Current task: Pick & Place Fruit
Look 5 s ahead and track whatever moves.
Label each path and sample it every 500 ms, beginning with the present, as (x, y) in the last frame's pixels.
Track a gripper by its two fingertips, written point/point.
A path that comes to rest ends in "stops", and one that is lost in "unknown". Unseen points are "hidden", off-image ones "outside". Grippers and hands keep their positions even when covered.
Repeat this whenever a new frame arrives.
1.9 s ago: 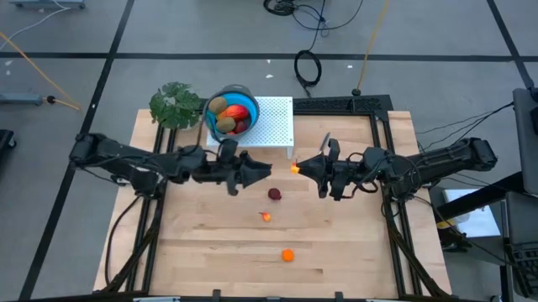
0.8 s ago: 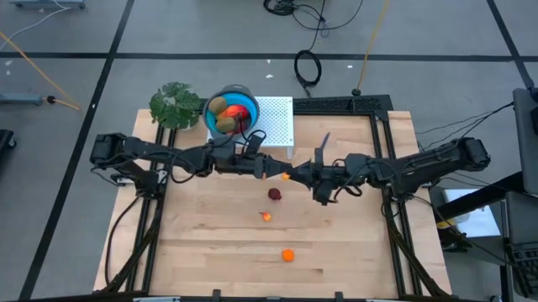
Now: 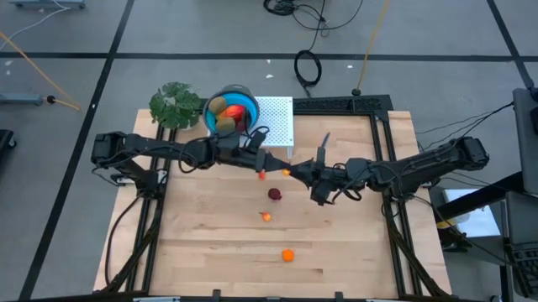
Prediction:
yellow-red cherry: (286, 170) (286, 165) (287, 165) (286, 169) (286, 170) (285, 170) (285, 169) (285, 168) (286, 168) (281, 151) (270, 133)
robot's left gripper: (289, 166)/(290, 165) (288, 171)/(290, 170) (288, 169)/(290, 167) (288, 167)/(290, 167) (289, 169)/(289, 168) (288, 170)/(290, 169) (288, 173)/(289, 173) (288, 172)/(289, 171) (287, 173)/(288, 172) (287, 162)/(287, 162) (271, 135)/(272, 136)
robot's right gripper: (287, 171)/(287, 169) (287, 167)/(288, 164) (287, 167)/(287, 165) (287, 170)/(287, 168) (287, 170)/(287, 167) (287, 170)/(287, 167) (287, 169)/(287, 167) (287, 169)/(287, 167) (287, 170)/(287, 164) (293, 158)/(294, 153) (289, 164)/(289, 163)

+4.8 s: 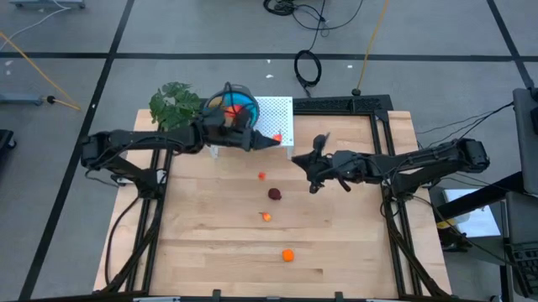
yellow-red cherry: (277, 138) (260, 124) (247, 110) (243, 116) (242, 121) (243, 127) stops
robot's left gripper: (279, 142)/(279, 142) (261, 125)/(263, 127) (242, 106)/(246, 110) (241, 117)/(244, 121) (239, 121)/(243, 126) (237, 117)/(244, 126) (244, 137)/(248, 143) (250, 159)/(253, 163) (264, 190)/(264, 190) (260, 200)/(260, 200) (241, 198)/(241, 199)
robot's right gripper: (292, 158)/(292, 157) (288, 167)/(288, 167) (288, 165)/(288, 165) (289, 163)/(289, 163) (289, 163)/(289, 163) (288, 164)/(288, 164) (293, 185)/(293, 185) (296, 200)/(296, 200) (301, 216)/(301, 216) (291, 220)/(291, 220) (276, 217)/(276, 217)

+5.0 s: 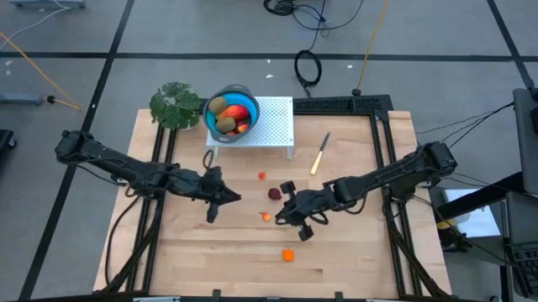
dark red pomegranate: (274, 194) (274, 194) (274, 194) (274, 194) hidden hidden hidden hidden hidden (261, 164) (261, 168)
robot's left gripper: (241, 198)/(241, 199) (229, 199)/(229, 200) stops
robot's right gripper: (276, 217)/(276, 217) (273, 201)/(273, 199) (270, 202)/(271, 190) (271, 199)/(273, 185) (272, 200)/(274, 186) (273, 201)/(275, 187) (275, 201)/(277, 187) (270, 198)/(272, 189) (259, 196)/(257, 186) (255, 172)/(253, 165) (255, 169)/(253, 163)

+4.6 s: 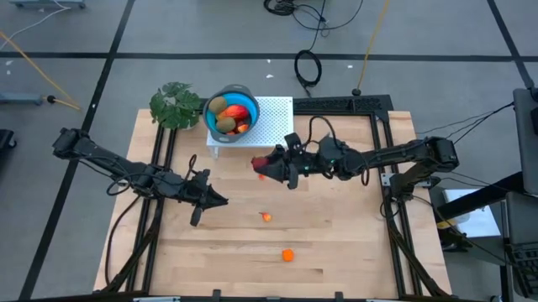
robot's left gripper: (228, 202)/(228, 203) (229, 201)/(229, 202) (232, 192)/(231, 193) (234, 169)/(233, 174) (245, 161)/(244, 166) (261, 160)/(261, 166) (267, 163)/(268, 169) (269, 164)/(268, 168) (269, 166)/(269, 170) (269, 169)/(269, 172) (267, 155)/(267, 162)
robot's right gripper: (255, 169)/(253, 163) (255, 171)/(253, 164) (254, 180)/(254, 168) (254, 177)/(254, 164) (254, 173)/(254, 159) (255, 174)/(254, 161) (255, 175)/(255, 161) (256, 176)/(255, 162) (257, 180)/(256, 163) (265, 177)/(265, 159) (287, 176)/(287, 163)

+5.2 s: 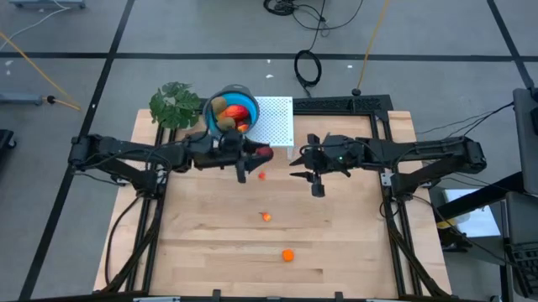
dark red pomegranate: (264, 153) (251, 131) (236, 121) (234, 118) (235, 120) (236, 122) (235, 125) stops
robot's left gripper: (270, 146)/(271, 155) (254, 122)/(260, 132) (235, 111)/(242, 120) (237, 108)/(244, 116) (240, 111)/(247, 120) (238, 113)/(245, 122) (238, 114)/(246, 124) (237, 97)/(247, 109) (245, 129)/(249, 138) (254, 166)/(254, 167) (258, 184)/(258, 185)
robot's right gripper: (290, 174)/(290, 165) (300, 177)/(300, 176) (312, 176)/(312, 176) stops

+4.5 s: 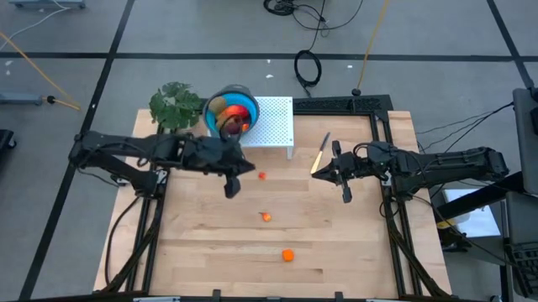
robot's left gripper: (254, 166)/(254, 167) (258, 184)/(258, 185) (259, 177)/(259, 177) (261, 178)/(261, 178) (261, 175)/(265, 180) (258, 169)/(268, 178) (260, 171)/(270, 180) (258, 172)/(268, 181) (258, 175)/(267, 184) (259, 174)/(266, 181) (261, 175)/(265, 178)

